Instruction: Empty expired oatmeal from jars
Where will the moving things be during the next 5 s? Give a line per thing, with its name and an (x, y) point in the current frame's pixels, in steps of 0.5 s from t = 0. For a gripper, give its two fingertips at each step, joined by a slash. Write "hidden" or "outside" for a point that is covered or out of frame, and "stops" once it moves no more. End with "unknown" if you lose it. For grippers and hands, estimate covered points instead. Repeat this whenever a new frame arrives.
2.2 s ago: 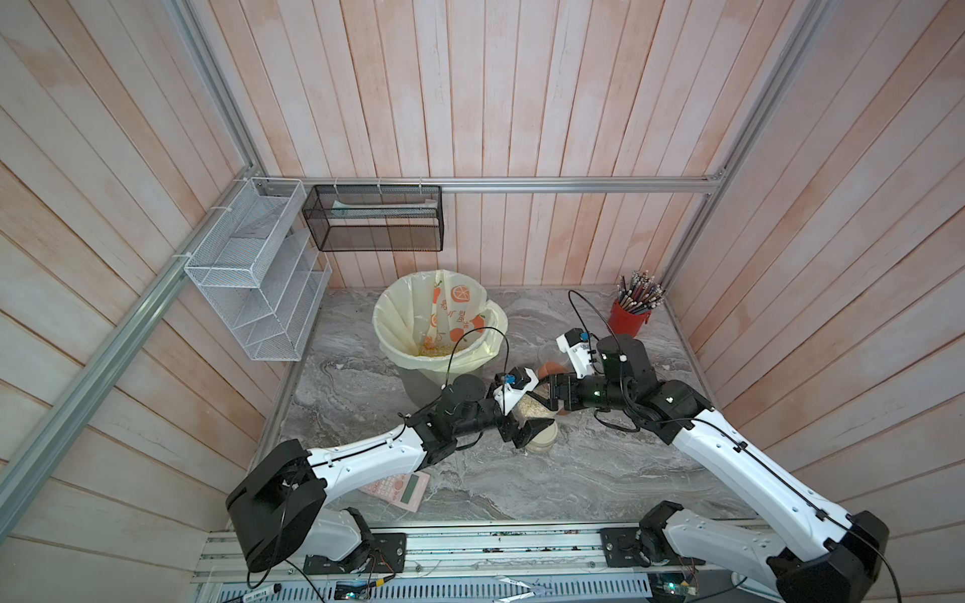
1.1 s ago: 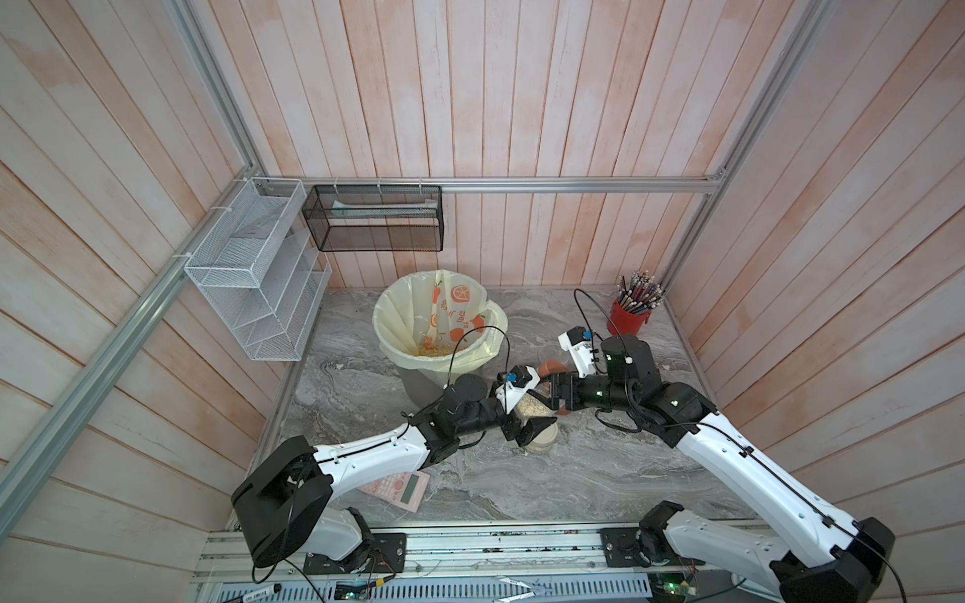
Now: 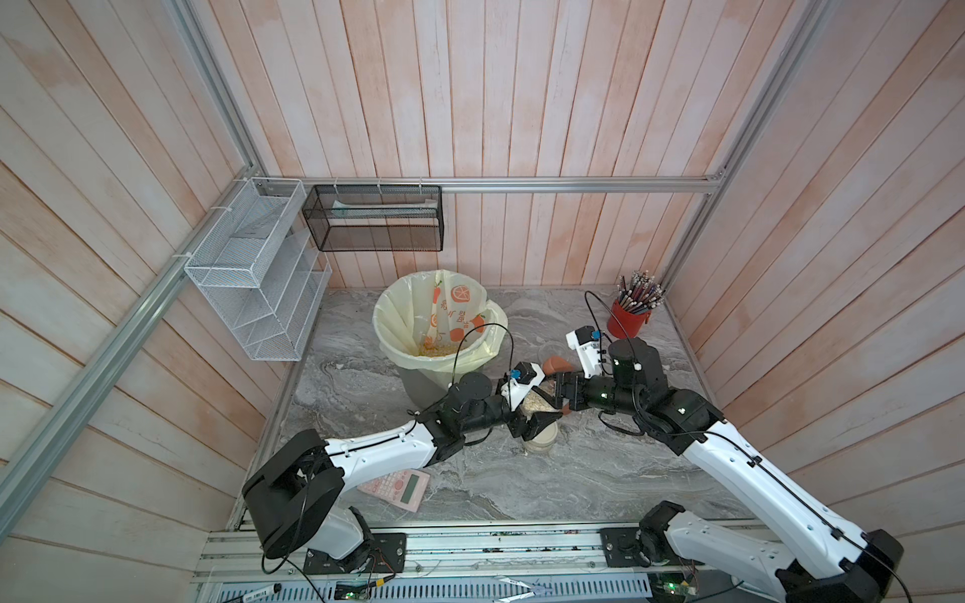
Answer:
clear oatmeal jar: (541, 393) (543, 392) (540, 386) (534, 375) (531, 370) (529, 366) (530, 367) (531, 369) (530, 370) stops
terracotta jar lid: (558, 371) (558, 370) (555, 364) (548, 354) (547, 352) (549, 354) (550, 356) (551, 358) (550, 359) (543, 356) (541, 357)
left gripper: (562, 412)/(534, 383) (563, 410)/(535, 381) (558, 403)/(530, 375) (551, 390)/(522, 364) (548, 385)/(519, 355) (547, 383)/(517, 345) (546, 384)/(520, 345) (546, 385)/(522, 345) (547, 387)/(519, 348) (545, 392)/(514, 359) (544, 396)/(513, 364)
right gripper: (534, 387)/(543, 375) (537, 385)/(546, 374) (539, 387)/(550, 377) (543, 385)/(559, 377) (550, 360)/(563, 359) (541, 334)/(558, 338) (534, 339)/(553, 340) (532, 346)/(552, 341) (530, 353)/(549, 342) (528, 363)/(553, 343) (529, 372)/(554, 343)

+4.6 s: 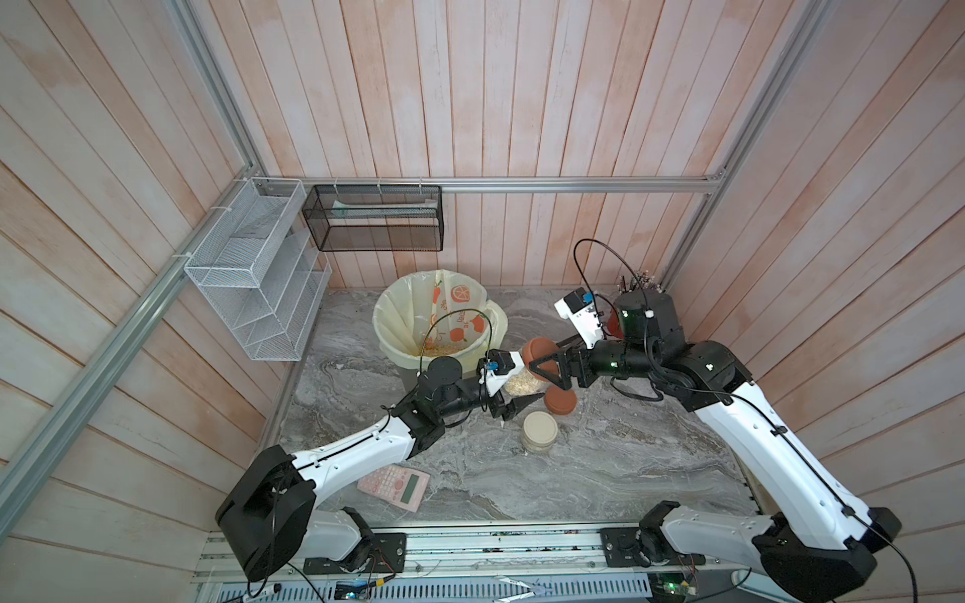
left gripper: (544, 393)/(513, 362) (544, 397)/(513, 365) (543, 392)/(510, 362) (541, 385)/(506, 356) (537, 378)/(503, 348) (532, 372)/(499, 339) (532, 373)/(501, 339) (532, 375)/(501, 340) (531, 378)/(498, 345) (532, 383)/(496, 350) (532, 390)/(498, 359)
right gripper: (528, 365)/(555, 344) (529, 373)/(554, 343) (536, 378)/(560, 340) (554, 383)/(579, 346) (556, 362)/(577, 342) (544, 326)/(556, 326) (526, 328)/(542, 329) (511, 331)/(530, 332) (508, 338)/(527, 332) (506, 347)/(525, 332) (508, 359)/(528, 334)

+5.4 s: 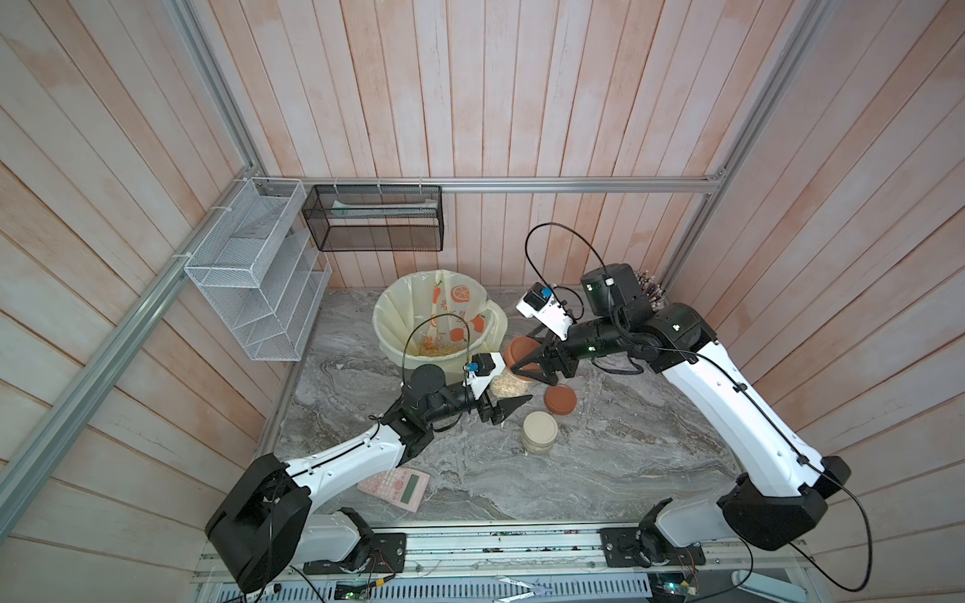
clear oatmeal jar: (511, 375) (509, 375) (501, 372) (487, 380) (472, 390) (482, 394) (493, 399) stops
terracotta jar lid: (525, 356) (530, 347) (546, 342) (566, 361) (587, 387) (594, 420) (599, 440) (595, 444) (592, 448) stops
left gripper: (532, 395)/(501, 366) (531, 397)/(499, 368) (520, 394)/(489, 365) (506, 401)/(476, 374) (493, 412)/(461, 386) (501, 416)/(470, 390) (511, 424)/(481, 396) stops
right gripper: (511, 368)/(531, 335) (519, 362)/(534, 325) (535, 357)/(551, 320) (552, 369)/(570, 346) (568, 386)/(590, 378) (576, 410)/(594, 405) (582, 430)/(600, 422) (579, 436)/(596, 427) (575, 442)/(591, 431) (568, 442)/(582, 428) (571, 428)/(584, 413)

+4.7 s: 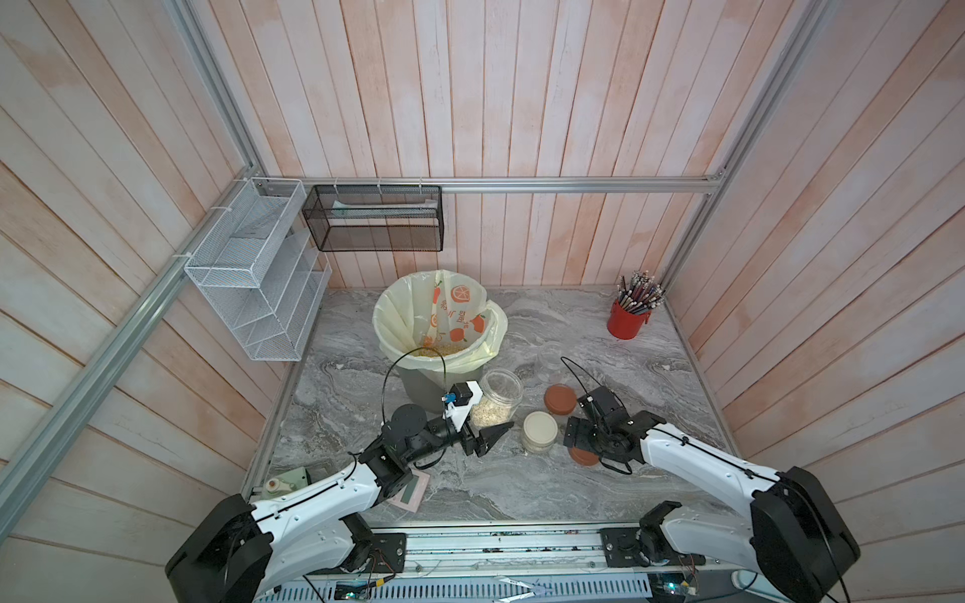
clear oatmeal jar: (493, 398) (490, 398) (481, 397) (473, 390) (459, 370) (448, 348) (441, 332) (433, 320) (427, 315) stops
left gripper: (514, 422)/(481, 395) (510, 421)/(478, 393) (501, 418)/(469, 392) (495, 408)/(461, 386) (483, 386)/(447, 366) (471, 365)/(436, 345) (462, 352)/(428, 330) (454, 339)/(421, 318) (446, 335)/(415, 311) stops
right gripper: (565, 442)/(579, 427) (574, 419)/(587, 404) (553, 391)/(568, 388) (538, 375)/(554, 375) (516, 382)/(536, 366) (487, 378)/(508, 350) (456, 346)/(480, 321) (428, 320)/(457, 300) (416, 311)/(448, 292) (412, 306)/(443, 290) (410, 303)/(441, 287)

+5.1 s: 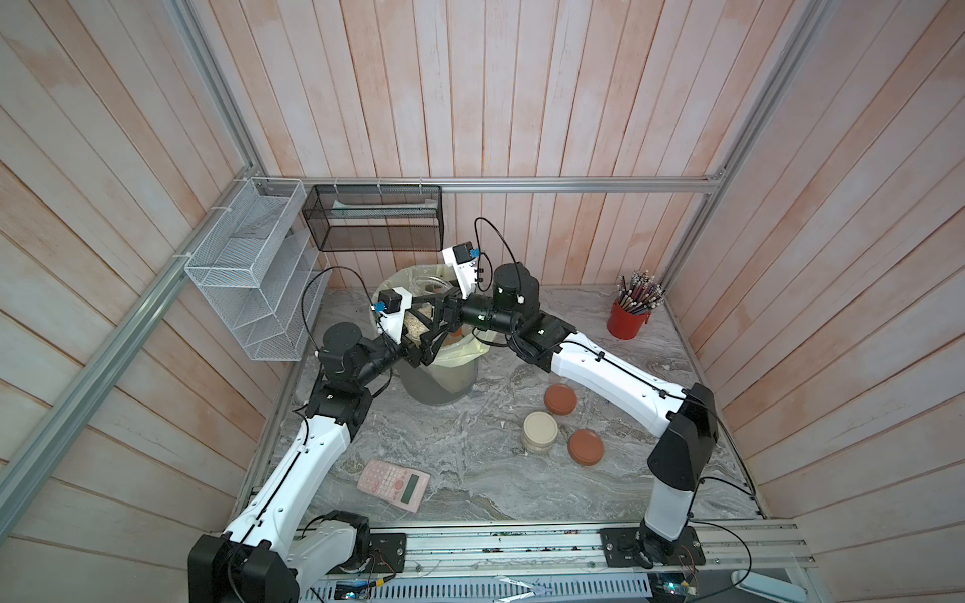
clear oatmeal jar: (425, 312) (425, 311) (424, 311) (422, 311) (428, 306) (431, 312) (431, 320) (425, 312) (416, 303) (412, 300) (407, 297)
left gripper: (440, 332)/(410, 308) (442, 330)/(410, 308) (442, 331)/(409, 308) (438, 333)/(402, 311) (433, 332)/(401, 320) (421, 329)/(401, 329) (412, 325)/(404, 329) (408, 320)/(404, 321) (407, 314)/(403, 315) (404, 306)/(400, 306) (406, 301)/(401, 301)
right gripper: (410, 303)/(440, 286) (409, 301)/(439, 285) (407, 300)/(438, 284) (403, 297)/(434, 285) (407, 285)/(439, 277) (409, 285)/(438, 283) (413, 290)/(438, 293) (416, 278)/(439, 284) (412, 268)/(436, 274) (409, 265)/(431, 271) (404, 264)/(428, 270)

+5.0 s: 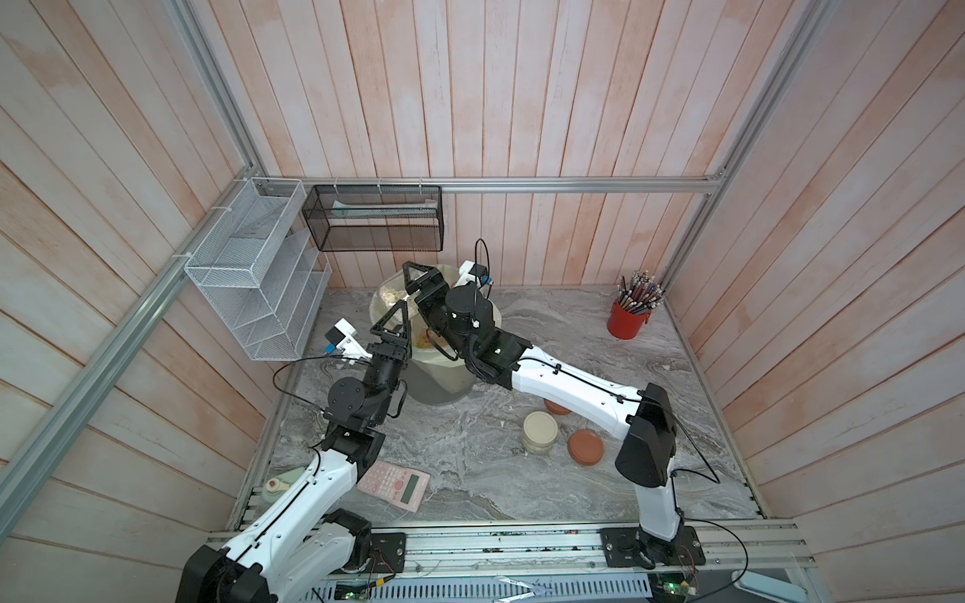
left gripper: (406, 301)/(401, 301) (406, 295)/(400, 295) (403, 289)/(396, 289) (403, 275)/(395, 275) (403, 271)/(396, 270) (404, 268)/(397, 268) (404, 265)/(398, 265) (409, 262)/(403, 262) stops
right gripper: (404, 264)/(428, 270) (406, 261)/(430, 268) (406, 262)/(430, 268) (406, 261)/(430, 267) (407, 263)/(431, 268) (409, 260)/(433, 266) (412, 256)/(436, 264) (414, 256)/(437, 263) (413, 260)/(439, 265) (419, 264)/(442, 268) (429, 271)/(452, 274)

